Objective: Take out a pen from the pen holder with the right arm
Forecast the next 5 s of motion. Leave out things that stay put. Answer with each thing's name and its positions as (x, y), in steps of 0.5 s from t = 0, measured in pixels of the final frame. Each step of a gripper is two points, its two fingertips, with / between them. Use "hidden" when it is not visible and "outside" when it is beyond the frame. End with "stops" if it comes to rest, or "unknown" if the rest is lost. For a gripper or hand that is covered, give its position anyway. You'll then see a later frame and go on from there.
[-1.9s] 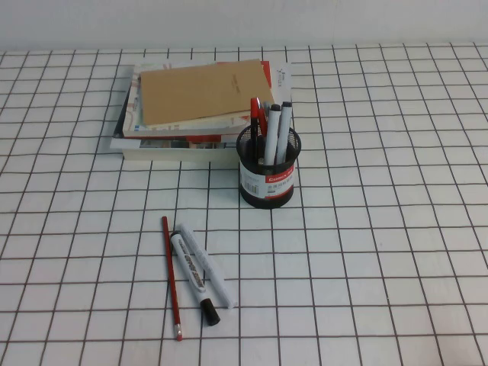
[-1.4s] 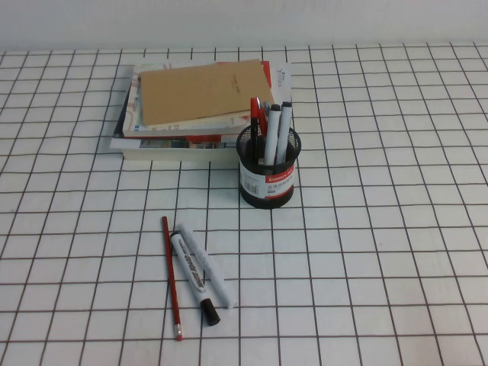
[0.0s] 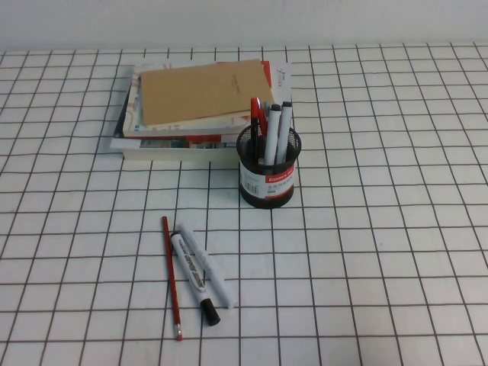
black robot gripper: outside (416, 206)/(407, 188) (288, 169)/(294, 152) (273, 144)/(288, 125) (265, 127)/(284, 108) (267, 127)/(285, 110) (263, 121)/(280, 107) (262, 124)/(280, 108) (263, 126)/(281, 109) (259, 123)/(277, 107) (257, 121)/(275, 108)

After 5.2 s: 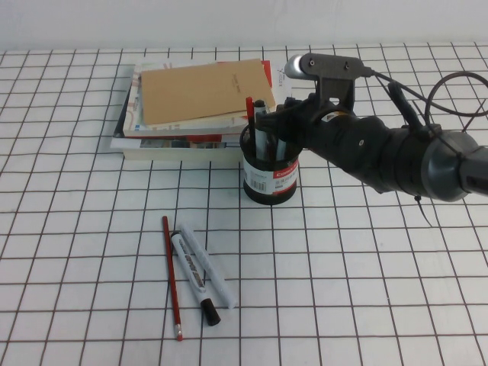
white marker with black cap: (281, 144) (283, 128) (270, 173) (256, 217) (243, 252) (229, 249) (216, 245) stops
black robot gripper: (256, 121)/(276, 109) (256, 107)/(276, 91) (240, 147)/(244, 132) (224, 187)/(213, 172) (208, 220)/(186, 205) (197, 219)/(176, 206) (186, 219)/(166, 208) (188, 199)/(166, 190) (214, 159)/(191, 152) (300, 192)/(288, 175) outside

